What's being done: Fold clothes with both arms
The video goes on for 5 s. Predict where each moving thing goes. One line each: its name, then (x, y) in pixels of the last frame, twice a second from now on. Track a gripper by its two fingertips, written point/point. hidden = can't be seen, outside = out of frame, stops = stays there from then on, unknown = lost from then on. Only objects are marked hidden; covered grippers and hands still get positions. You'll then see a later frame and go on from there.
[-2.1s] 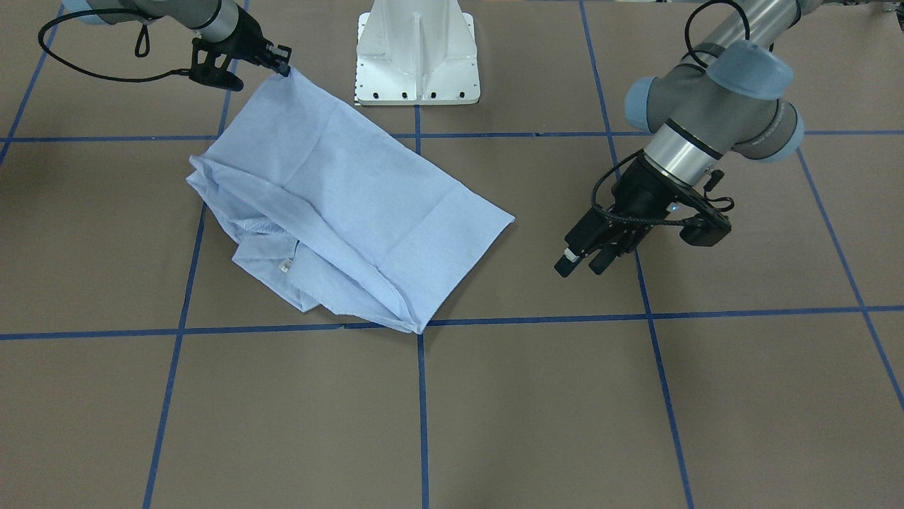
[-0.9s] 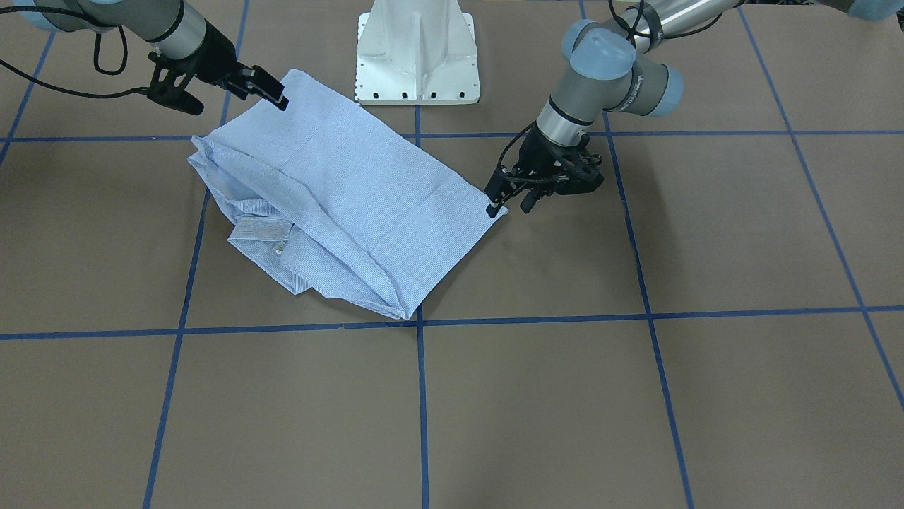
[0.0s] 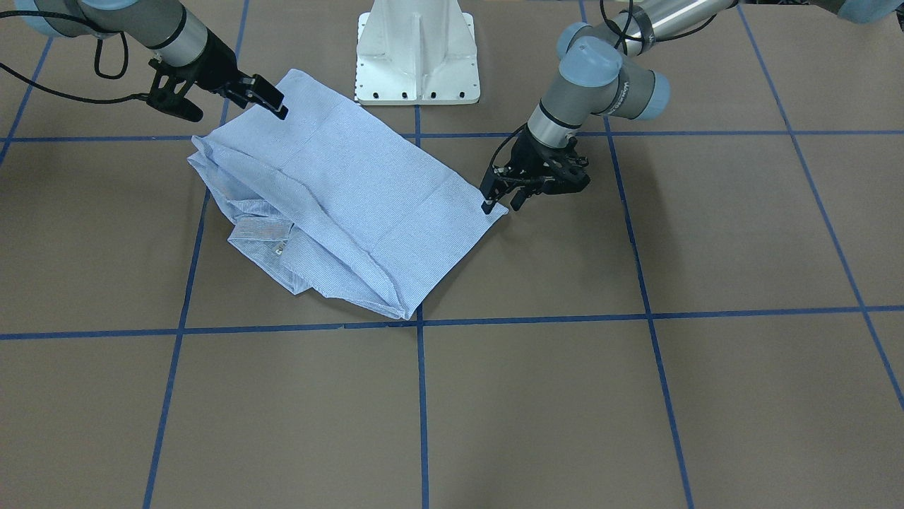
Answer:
light blue striped shirt: (340, 201) (343, 203) (345, 205) (366, 228) (394, 260) (417, 286) stops
robot's left gripper: (512, 211)/(485, 213) (505, 213)/(490, 215) (508, 227)/(508, 227) (540, 309)/(539, 309) (527, 399)/(526, 399) (526, 369)/(492, 376) (562, 325)/(523, 330) (603, 285)/(568, 287) (613, 279)/(579, 280) stops
robot's right gripper: (286, 116)/(249, 106) (285, 118)/(249, 107) (285, 119)/(249, 108) (289, 120)/(252, 110) (314, 135)/(277, 127) (339, 150)/(303, 144) (359, 139)/(321, 136) (380, 130)/(335, 135) (374, 138)/(336, 147) (360, 145)/(342, 149) (347, 147)/(346, 147)

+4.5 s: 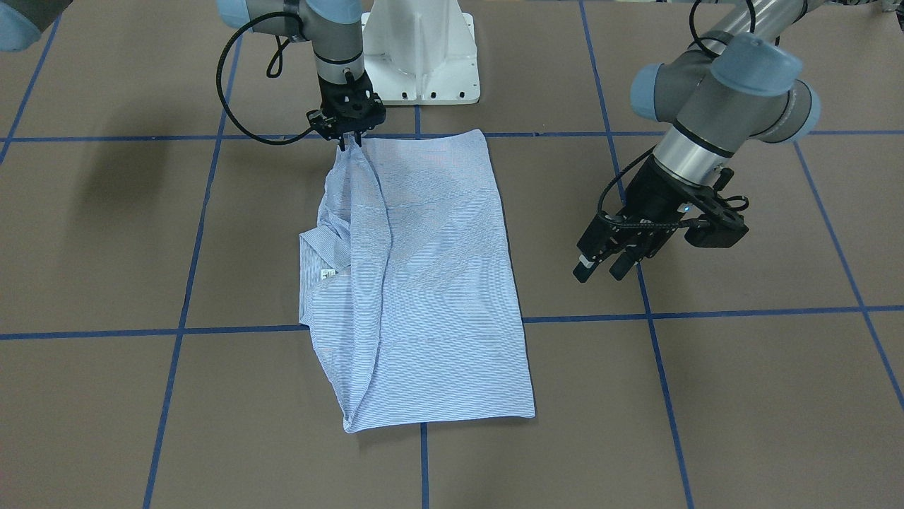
robot's left gripper: (614, 279)/(580, 280) (614, 279)/(580, 281) (613, 278)/(580, 280) (613, 278)/(579, 280) (613, 278)/(579, 280) (613, 277)/(579, 279) (613, 277)/(579, 279) (616, 272)/(583, 273) (616, 267)/(583, 267) (617, 264)/(584, 265) (627, 255)/(594, 256)
robot's right gripper: (359, 145)/(343, 149) (346, 146)/(345, 146) (336, 133)/(335, 133) (344, 135)/(321, 138) (350, 140)/(305, 146) (348, 151)/(304, 157) (350, 162)/(305, 169) (333, 179)/(287, 188) (304, 189)/(256, 198) (321, 185)/(272, 195) (354, 203)/(306, 214)

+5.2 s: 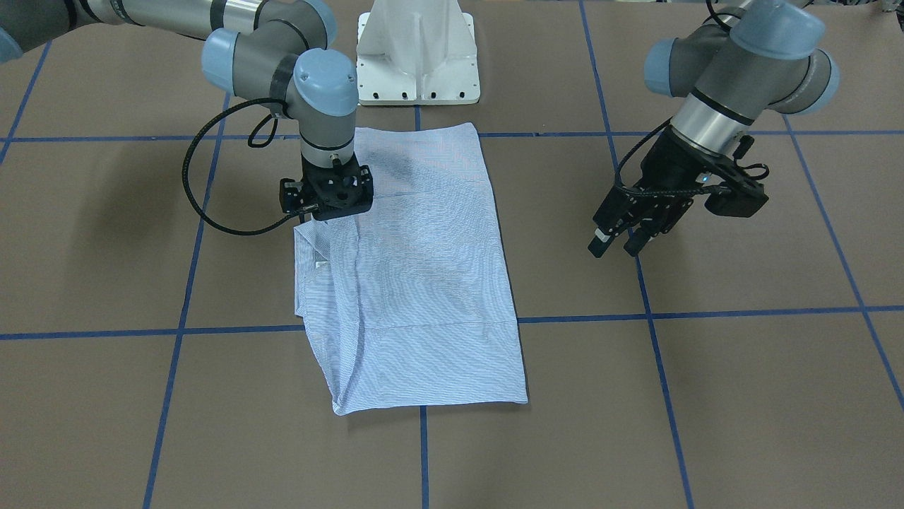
robot's left gripper: (628, 255)/(595, 255) (628, 254)/(595, 254) (627, 251)/(594, 250) (627, 244)/(593, 244) (627, 244)/(593, 243) (628, 244)/(594, 244) (626, 243)/(592, 243) (625, 240)/(591, 239) (625, 238)/(591, 236) (625, 235)/(591, 234) (621, 231)/(589, 232)
robot's right gripper: (354, 210)/(306, 220) (321, 213)/(273, 223) (286, 202)/(236, 212) (334, 181)/(284, 179) (371, 169)/(333, 153) (370, 161)/(339, 140) (361, 160)/(332, 140) (360, 161)/(334, 142) (356, 159)/(339, 147) (349, 153)/(348, 153) (354, 147)/(353, 147)

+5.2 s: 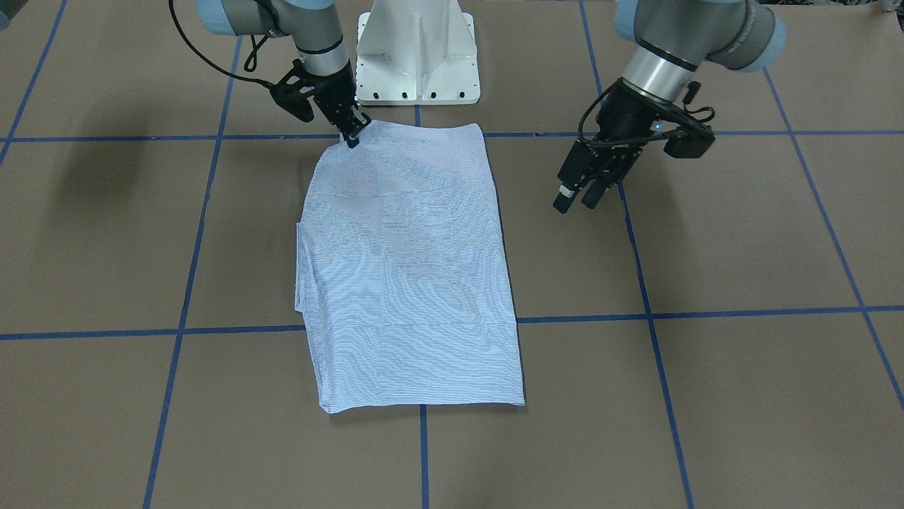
light blue striped shirt: (408, 273) (408, 271) (408, 270) (408, 270) (408, 270) (408, 270) (409, 282) (409, 294) (410, 307) (410, 321) (411, 335)
robot's left gripper: (592, 212)/(565, 216) (536, 170)/(513, 177) (506, 140)/(481, 147) (488, 130)/(464, 136) (480, 131)/(460, 137) (465, 133)/(465, 133) (457, 115)/(456, 115) (477, 149)/(477, 149) (500, 220)/(499, 221) (502, 263)/(501, 263) (496, 308)/(495, 309)
robot's right gripper: (354, 146)/(353, 146) (349, 147)/(348, 147) (348, 147)/(347, 147) (348, 147)/(347, 146) (348, 147)/(347, 146) (347, 146)/(346, 146) (343, 136)/(342, 135) (324, 166)/(323, 165) (332, 230)/(331, 229) (346, 279)/(345, 277) (346, 321)/(345, 320)

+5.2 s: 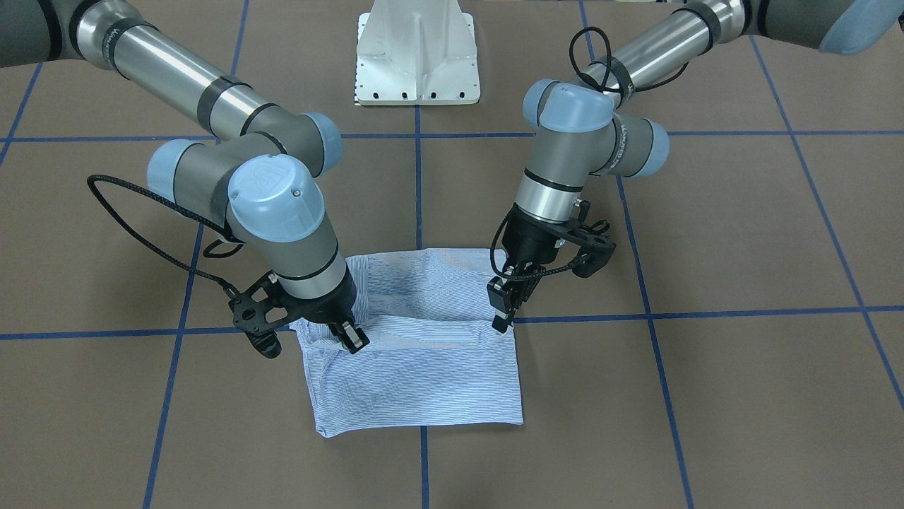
robot's left gripper: (500, 328)/(499, 329) (507, 370)/(506, 370) (540, 401)/(531, 408) (558, 386)/(534, 402) (588, 318)/(559, 322) (695, 279)/(656, 269) (871, 260)/(818, 243) outside outside outside outside
robot's right gripper: (350, 340)/(349, 339) (340, 373)/(339, 372) (354, 417)/(335, 393) (360, 419)/(324, 377) (315, 384)/(275, 353) (148, 367)/(96, 353) outside outside outside outside outside

